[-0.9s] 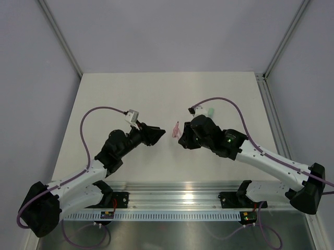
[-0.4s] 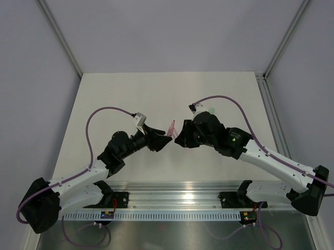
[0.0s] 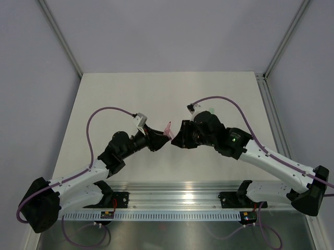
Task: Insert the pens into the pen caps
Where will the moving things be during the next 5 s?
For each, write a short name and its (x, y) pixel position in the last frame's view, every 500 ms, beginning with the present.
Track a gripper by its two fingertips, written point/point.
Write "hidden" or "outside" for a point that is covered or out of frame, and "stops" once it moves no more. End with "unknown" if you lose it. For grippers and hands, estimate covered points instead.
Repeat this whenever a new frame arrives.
pink highlighter pen: (167, 130) (169, 130) (170, 131) (170, 131) (168, 133) (167, 138) (164, 145) (162, 147) (173, 131) (180, 127) (183, 129)
translucent pink pen cap: (171, 135) (174, 131) (174, 128) (172, 124) (170, 127) (169, 133) (165, 141) (164, 143) (174, 126) (180, 122) (183, 124)
robot's left gripper: (167, 134)/(171, 136) (170, 136)/(171, 137) (171, 136)/(172, 137) (170, 137)/(171, 138) (169, 138)/(170, 139) (168, 143)/(169, 144) (166, 149)/(167, 149) (163, 155)/(164, 156) (160, 133)/(169, 138) (156, 132)/(168, 137) (153, 130)/(166, 134)
robot's right gripper: (173, 142)/(176, 142) (177, 137)/(180, 136) (176, 118)/(179, 118) (172, 118)/(175, 117) (168, 123)/(171, 123) (168, 131)/(170, 130) (163, 137)/(166, 137) (161, 143)/(164, 143) (174, 117)/(177, 117) (180, 125)/(182, 125) (179, 122)/(187, 121)

